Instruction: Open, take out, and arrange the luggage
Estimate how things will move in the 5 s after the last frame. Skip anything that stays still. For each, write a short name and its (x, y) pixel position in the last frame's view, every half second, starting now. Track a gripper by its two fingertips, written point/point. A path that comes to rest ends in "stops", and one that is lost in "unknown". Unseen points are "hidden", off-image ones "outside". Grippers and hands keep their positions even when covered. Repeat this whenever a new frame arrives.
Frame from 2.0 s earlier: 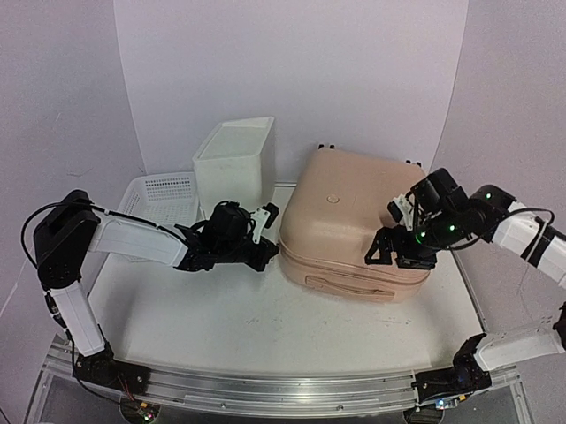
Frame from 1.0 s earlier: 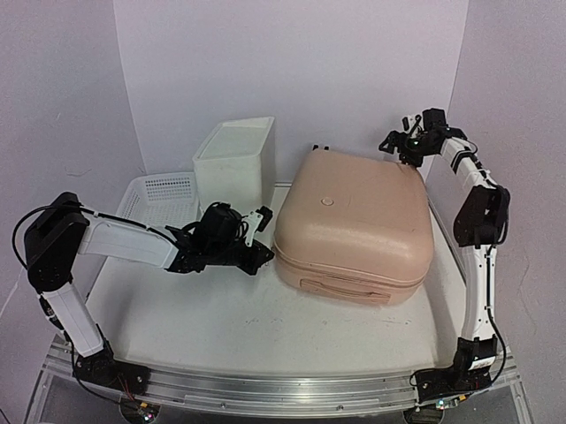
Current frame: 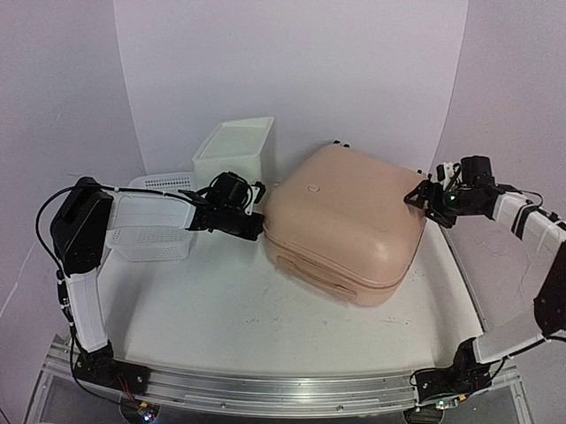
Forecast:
pink hard-shell suitcase: (346, 223) (343, 223) (345, 224) (348, 228) (351, 236) (355, 248) (365, 248) (370, 244) (368, 244) stops
robot's left gripper: (262, 230)/(262, 230) (258, 229)/(258, 229) (260, 232)/(260, 232) (263, 235)/(263, 235) (260, 240)/(260, 240) (253, 262)/(254, 262) (284, 245)/(284, 245) (274, 228)/(275, 228) (275, 229)/(276, 229) (276, 231)/(276, 232) (284, 253)/(284, 253)
robot's right gripper: (404, 200)/(423, 214) (415, 174)/(442, 191) (411, 169)/(435, 185) (415, 177)/(432, 188) (429, 187)/(439, 197) (438, 201)/(449, 211) (465, 215)/(476, 226) (454, 215)/(482, 232) (395, 244)/(411, 213) (374, 294)/(364, 249) (352, 285)/(354, 240)

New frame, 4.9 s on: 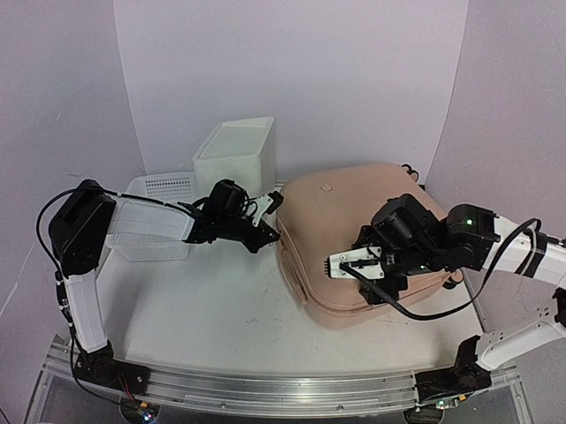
pink hard-shell suitcase: (367, 242) (366, 234) (368, 230) (369, 228) (363, 232) (361, 231) (358, 224) (358, 222) (358, 222) (357, 219) (352, 208)
robot's left gripper: (279, 238)/(279, 238) (296, 272)/(296, 273) (305, 282)/(305, 282) (326, 287)/(326, 287) (296, 280)/(297, 281) (297, 287)/(298, 288) (331, 291)/(334, 295) (318, 284)/(324, 310) (287, 167)/(305, 180) (294, 172)/(312, 184) (262, 168)/(282, 181)
robot's right gripper: (361, 291)/(358, 246) (342, 276)/(356, 235) (326, 253)/(351, 222) (334, 245)/(359, 216) (380, 270)/(382, 228) (361, 265)/(369, 225) (351, 258)/(368, 223) (374, 237)/(408, 224) (424, 223)/(454, 240) (433, 192)/(448, 219) (415, 163)/(439, 173)

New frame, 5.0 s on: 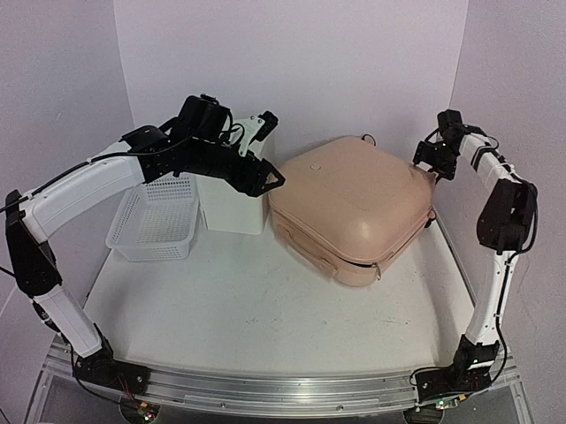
pink hard-shell suitcase: (352, 208) (352, 208) (352, 208) (352, 208) (352, 208) (352, 208) (352, 208) (354, 216) (360, 230) (366, 228) (370, 226)
robot's left gripper: (263, 169)/(283, 182) (284, 152)/(306, 161) (296, 158)/(316, 170) (305, 172)/(321, 177) (337, 256)/(351, 269) (173, 176)/(200, 186) (154, 189)/(183, 200) (167, 195)/(195, 205) (230, 217)/(251, 213) (260, 219)/(280, 209) (289, 226)/(301, 211)
robot's right gripper: (415, 164)/(438, 175) (376, 190)/(409, 193) (361, 215)/(397, 215) (390, 209)/(428, 211) (384, 222)/(420, 212) (280, 242)/(302, 220) (285, 261)/(300, 243) (308, 272)/(309, 270) (353, 311)/(354, 309) (360, 301)/(379, 267) (355, 216)/(390, 200)

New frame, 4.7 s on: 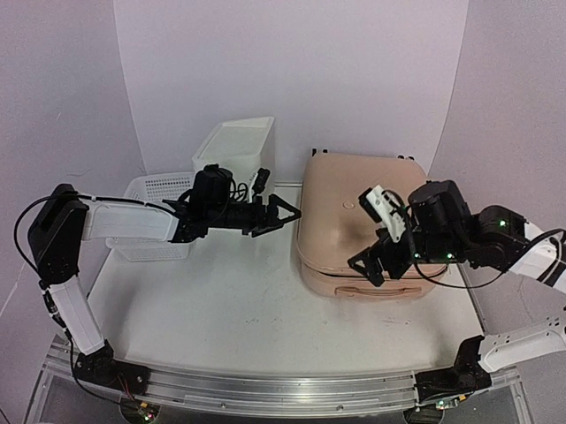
pink hard-shell suitcase: (368, 226) (371, 226) (374, 226) (377, 223) (378, 219) (378, 215) (383, 209) (390, 204) (398, 200) (406, 196) (408, 191)
robot's left gripper: (282, 222)/(299, 213) (290, 240)/(297, 221) (303, 241)/(305, 219) (318, 218)/(318, 197) (333, 192)/(330, 174) (337, 188)/(336, 170) (309, 183)/(315, 169) (289, 241)/(318, 240) (310, 243)/(323, 246) (307, 248)/(321, 254) (311, 245)/(340, 249)
robot's right gripper: (350, 262)/(378, 237) (347, 219)/(382, 200) (349, 221)/(383, 200) (357, 225)/(384, 186) (338, 266)/(343, 235) (331, 252)/(334, 242) (367, 228)/(372, 217) (395, 216)/(403, 206) (421, 214)/(430, 206) (447, 204)/(458, 197) (451, 187)/(465, 181)

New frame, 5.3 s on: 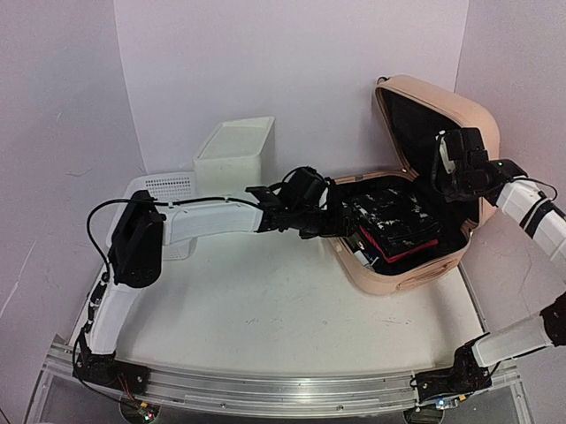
white three-drawer cabinet: (236, 175) (236, 175) (236, 175) (236, 175) (236, 175) (236, 175) (236, 175) (236, 175) (236, 175) (260, 176) (266, 178)
robot's left gripper: (327, 232)/(358, 230) (328, 239)/(354, 248) (325, 236)/(340, 246) (316, 223)/(328, 235) (310, 219)/(330, 237) (290, 187)/(317, 208) (168, 186)/(198, 193) (169, 205)/(194, 196) (189, 157)/(205, 145) (220, 168)/(233, 159) (233, 159)/(252, 152)
robot's right gripper: (452, 183)/(468, 177) (446, 191)/(477, 179) (451, 185)/(485, 174) (466, 189)/(501, 181) (483, 202)/(519, 194) (443, 201)/(476, 197) (388, 224)/(411, 229) (364, 235)/(386, 236) (314, 210)/(340, 218) (299, 182)/(324, 197) (308, 155)/(332, 174)

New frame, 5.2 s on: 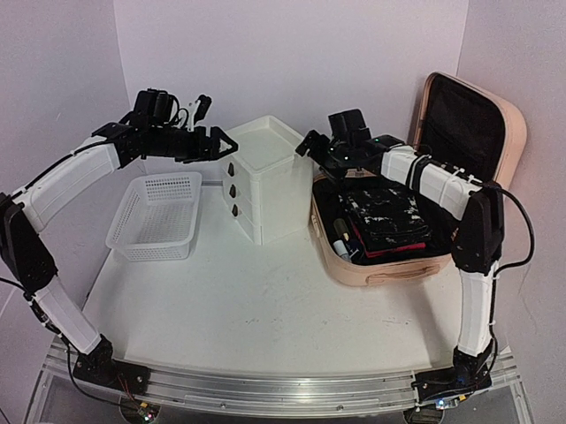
white three-drawer cabinet: (266, 178) (266, 178) (266, 178) (266, 178) (266, 178) (266, 178) (266, 178) (266, 178) (263, 183) (259, 190) (256, 192)
robot's left gripper: (215, 151)/(237, 148) (192, 190)/(211, 184) (204, 195)/(219, 185) (211, 197)/(223, 194) (218, 178)/(228, 183) (223, 170)/(230, 174) (230, 172)/(235, 177) (232, 174)/(233, 175) (222, 182)/(222, 182) (219, 204)/(219, 204) (212, 210)/(212, 210)
robot's right gripper: (297, 151)/(322, 172) (288, 157)/(306, 169) (271, 172)/(303, 184) (324, 147)/(348, 157) (331, 176)/(355, 184) (340, 170)/(366, 178) (339, 171)/(365, 179) (339, 172)/(366, 180) (341, 199)/(369, 206) (334, 218)/(358, 220) (333, 237)/(352, 236)

